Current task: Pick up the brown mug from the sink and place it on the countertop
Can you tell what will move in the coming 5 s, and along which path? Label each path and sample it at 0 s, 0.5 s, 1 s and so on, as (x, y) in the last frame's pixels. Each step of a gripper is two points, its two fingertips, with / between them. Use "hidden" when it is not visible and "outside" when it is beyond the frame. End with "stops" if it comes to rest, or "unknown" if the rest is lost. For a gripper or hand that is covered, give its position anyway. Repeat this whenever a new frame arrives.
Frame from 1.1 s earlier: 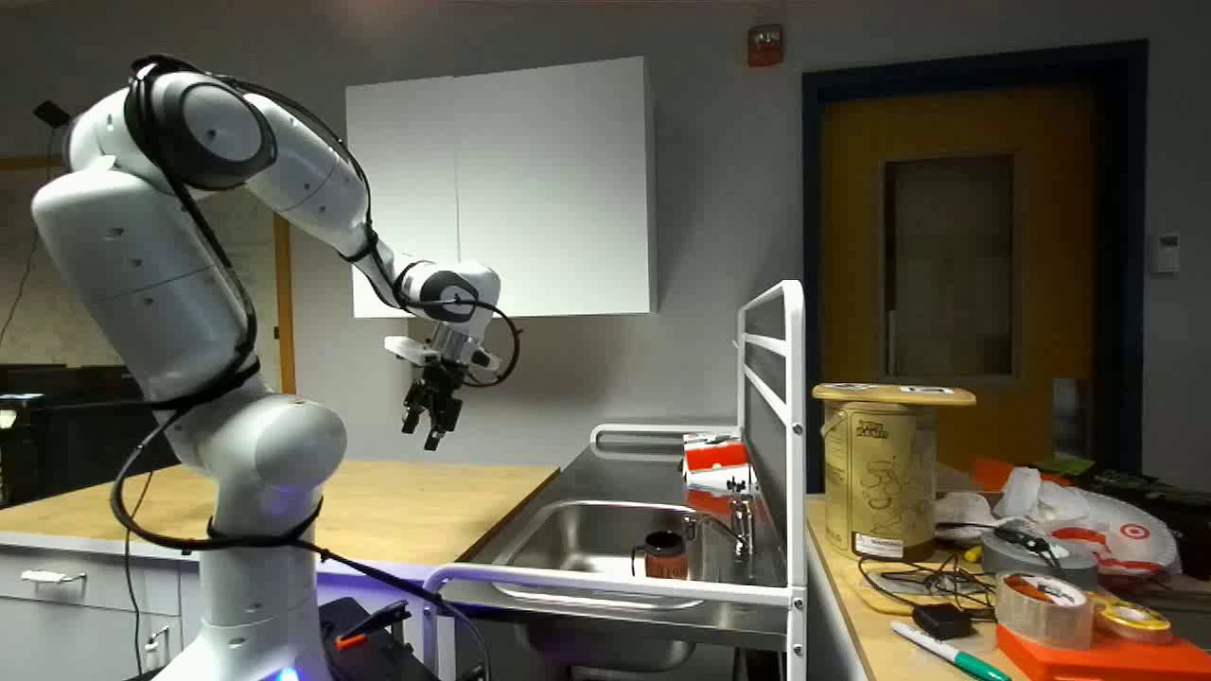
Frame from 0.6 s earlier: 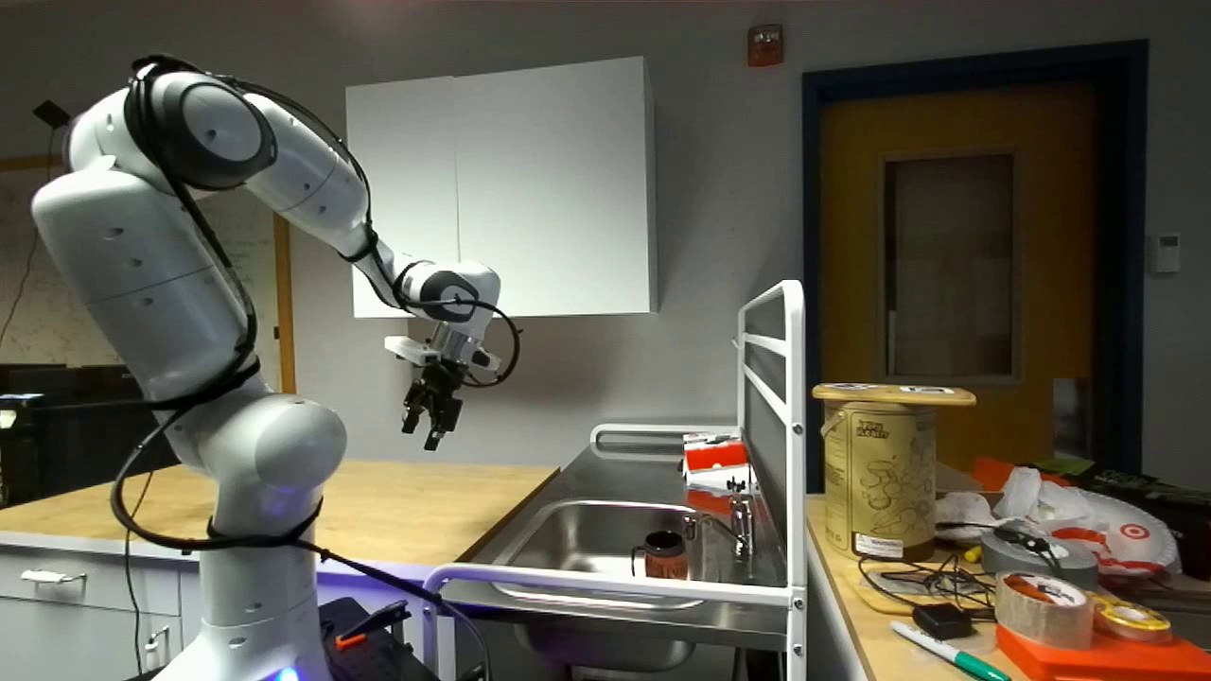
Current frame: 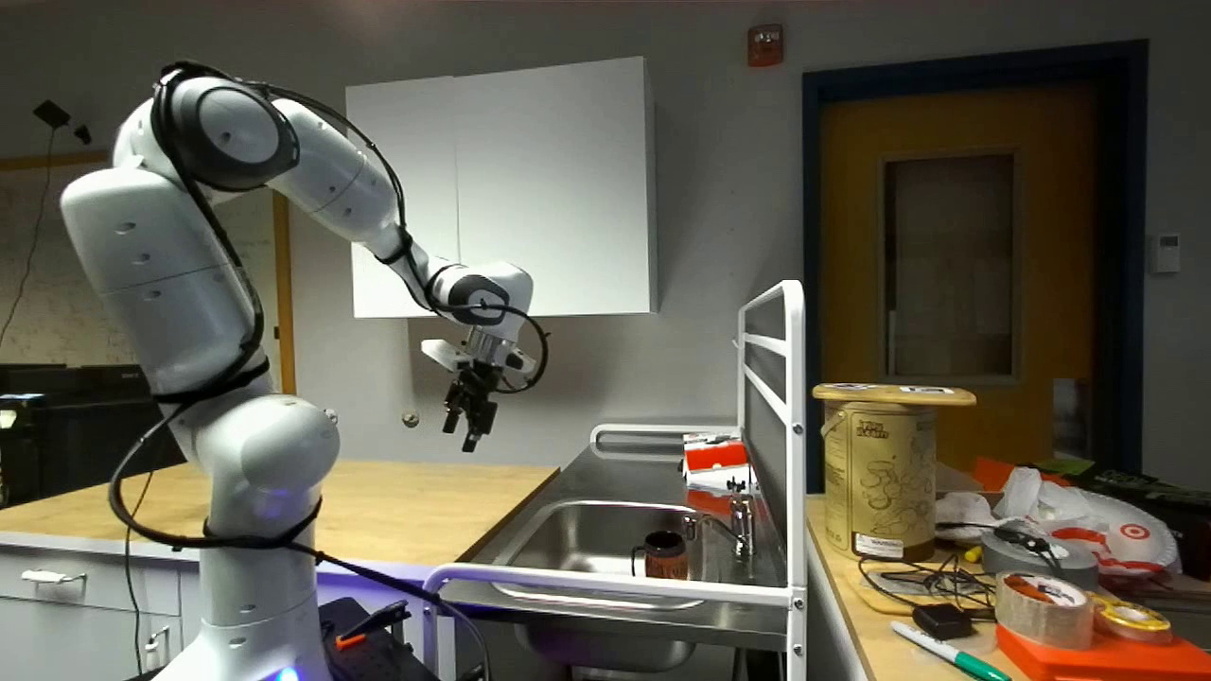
brown mug: (664, 558) (664, 558) (664, 558) (664, 558) (664, 558) (664, 558) (664, 558) (665, 557) (667, 555) (666, 550) (658, 528)
gripper: (468, 451)/(449, 433) (557, 464)/(540, 444) (614, 492)/(599, 471) (642, 504)/(625, 484) (657, 531)/(639, 511) (670, 553)/(651, 533) (686, 565)/(666, 545) (688, 570)/(673, 554) (683, 567)/(680, 564) (678, 561)/(677, 559) (672, 528)/(670, 526)

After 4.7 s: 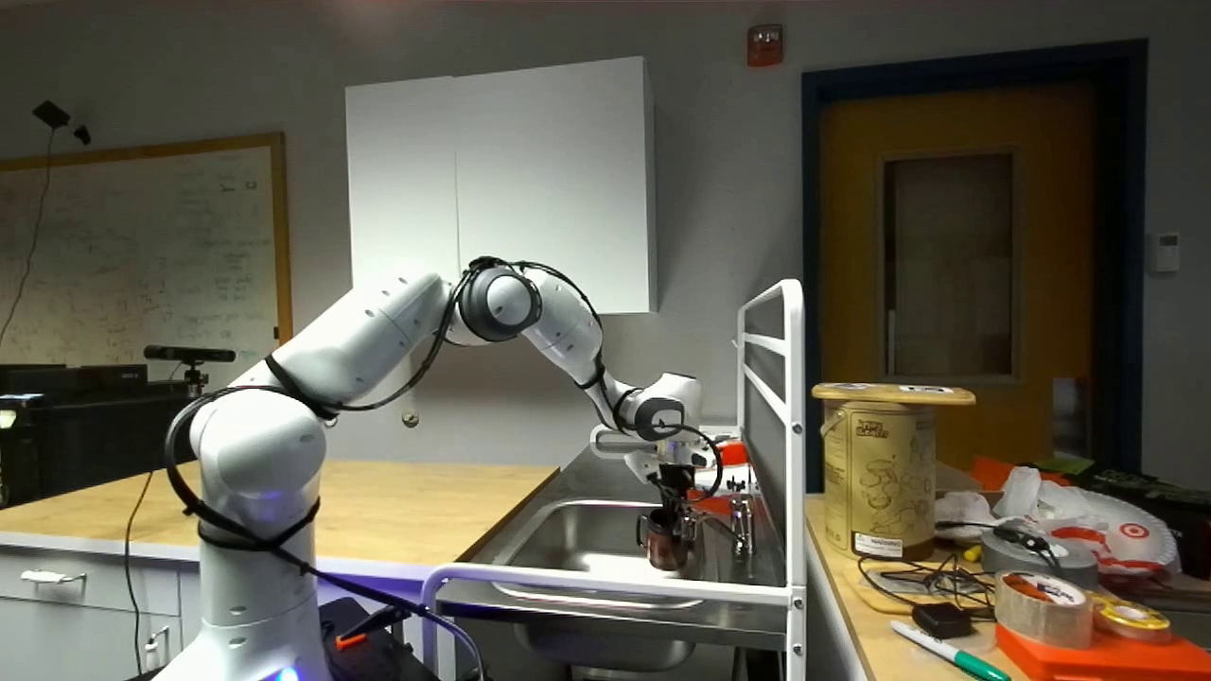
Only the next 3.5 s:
brown mug: (662, 541) (652, 517) (605, 498) (561, 483) (549, 479) stops
gripper: (677, 547)/(675, 545) (663, 517)/(662, 515) (615, 498)/(614, 497) (570, 484)/(569, 483) (561, 477)/(559, 476) (562, 475)/(559, 475) (567, 485)/(553, 486) (560, 467)/(539, 470)

